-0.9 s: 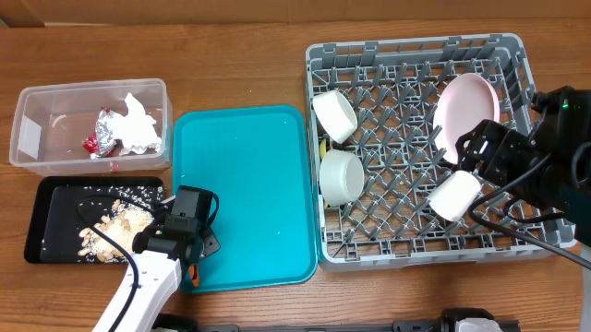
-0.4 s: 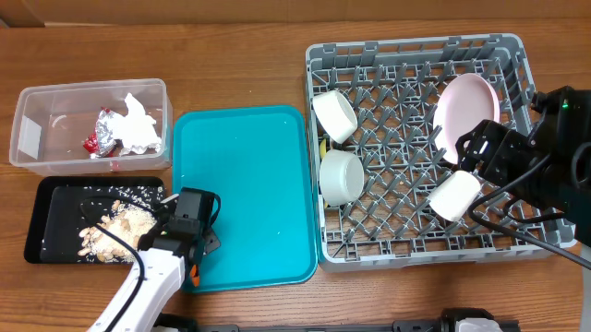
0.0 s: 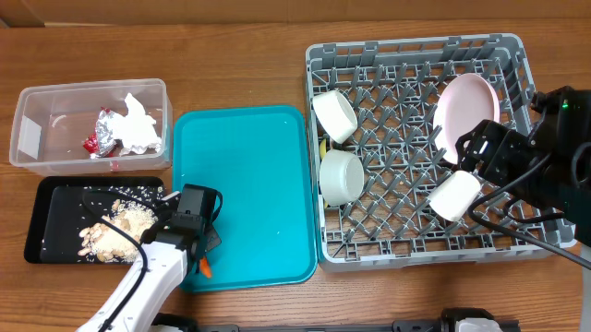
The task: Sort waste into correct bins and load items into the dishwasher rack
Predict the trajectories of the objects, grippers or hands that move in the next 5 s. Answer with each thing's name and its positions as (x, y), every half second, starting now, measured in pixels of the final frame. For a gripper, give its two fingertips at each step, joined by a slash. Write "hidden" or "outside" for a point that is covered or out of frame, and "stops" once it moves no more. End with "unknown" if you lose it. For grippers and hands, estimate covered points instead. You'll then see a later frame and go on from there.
orange carrot: (195, 246) (167, 218) (103, 215) (110, 209) (116, 200) (119, 195) stops
robot's left gripper: (187, 244)/(194, 240) (157, 213)/(165, 208) (88, 220)/(93, 212) (96, 212)/(100, 202) (99, 214)/(115, 181) (112, 148)/(156, 139) (110, 162)/(171, 162) stops
robot's right gripper: (459, 144)/(508, 168) (459, 144)/(508, 168) (459, 147)/(508, 171) (458, 149)/(508, 173) (457, 150)/(509, 175) (450, 120)/(498, 137) (455, 143)/(510, 153) (458, 147)/(515, 158) (448, 129)/(515, 114) (409, 194)/(460, 179) (404, 197)/(453, 183)

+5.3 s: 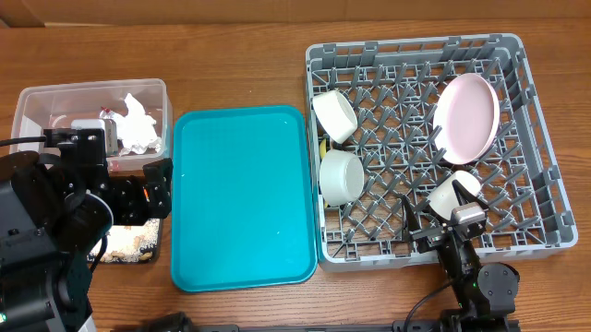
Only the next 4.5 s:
robot's left gripper: (109, 163)/(170, 163) (109, 163)/(170, 163) (123, 131)/(189, 144) (153, 177)/(212, 193) (178, 186)/(228, 202) (186, 191)/(234, 207) stops

